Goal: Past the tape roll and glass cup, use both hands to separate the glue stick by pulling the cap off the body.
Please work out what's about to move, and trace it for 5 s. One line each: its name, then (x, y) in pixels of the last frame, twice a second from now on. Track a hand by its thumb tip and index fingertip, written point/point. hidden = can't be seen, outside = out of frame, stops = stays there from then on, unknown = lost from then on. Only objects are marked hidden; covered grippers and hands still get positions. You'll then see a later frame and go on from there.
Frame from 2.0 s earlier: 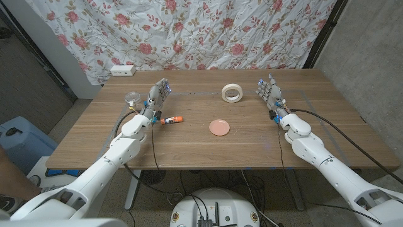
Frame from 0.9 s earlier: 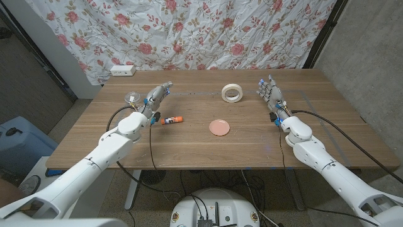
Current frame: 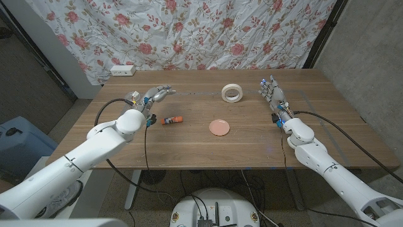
left robot hand: (175, 91)/(171, 87) (175, 98)/(170, 91) (174, 104)/(169, 95) (172, 109)/(169, 98) (172, 113)/(170, 101) (174, 116)/(172, 105) (175, 120)/(176, 109) (174, 123)/(179, 112) (174, 124)/(177, 114) stops

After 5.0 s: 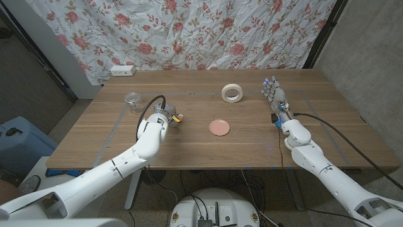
orange and white glue stick: (172, 120) (172, 120) (172, 121) (172, 121) (172, 122) (172, 121) (173, 119) (175, 116) (180, 111) (185, 107) (190, 104)
left robot hand: (174, 125)/(175, 116) (173, 125)/(174, 117) (173, 125)/(173, 119) (173, 125)/(173, 120) (173, 125)/(173, 120) (173, 124)/(173, 119) (174, 122)/(175, 117) (177, 118)/(177, 113) (182, 113)/(183, 108) (187, 109)/(189, 104) (192, 107)/(193, 101)
right robot hand: (273, 76)/(266, 80) (273, 76)/(266, 80) (273, 76)/(266, 79) (273, 75)/(266, 78) (273, 74)/(265, 78) (272, 75)/(265, 78) (271, 75)/(264, 78) (271, 75)/(263, 78) (269, 74)/(262, 76) (266, 74)/(260, 75) (261, 81)/(257, 75)

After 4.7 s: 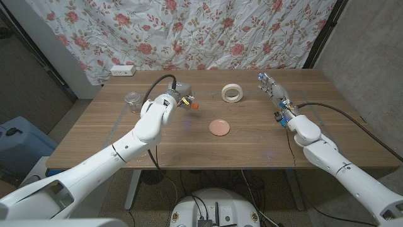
orange and white glue stick: (186, 106) (191, 103) (197, 101) (203, 99) (207, 98) (211, 98) (215, 97) (217, 98) (219, 99) stops
left robot hand: (188, 108)/(190, 103) (193, 106)/(195, 101) (199, 104)/(200, 98) (205, 102)/(206, 96) (209, 101)/(210, 95) (213, 100)/(213, 94) (216, 100)/(216, 93) (219, 101)/(218, 94) (221, 102)/(219, 95) (222, 103)/(220, 96) (223, 104)/(221, 96)
right robot hand: (264, 74)/(259, 75) (259, 84)/(256, 75) (253, 88)/(253, 76) (248, 88)/(248, 78) (245, 92)/(246, 81) (243, 97)/(246, 82) (242, 99)/(244, 83) (240, 100)/(241, 82) (238, 101)/(238, 82) (236, 102)/(235, 82) (234, 102)/(231, 83)

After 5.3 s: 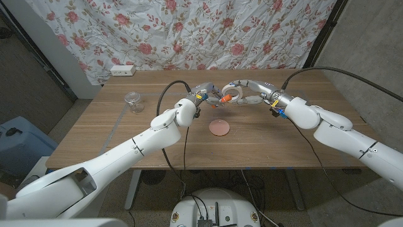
right robot hand: (233, 102)/(230, 84) (231, 102)/(225, 88) (230, 102)/(223, 90) (229, 101)/(222, 92) (229, 101)/(222, 92) (229, 101)/(223, 93) (229, 101)/(225, 93) (231, 100)/(228, 93) stops

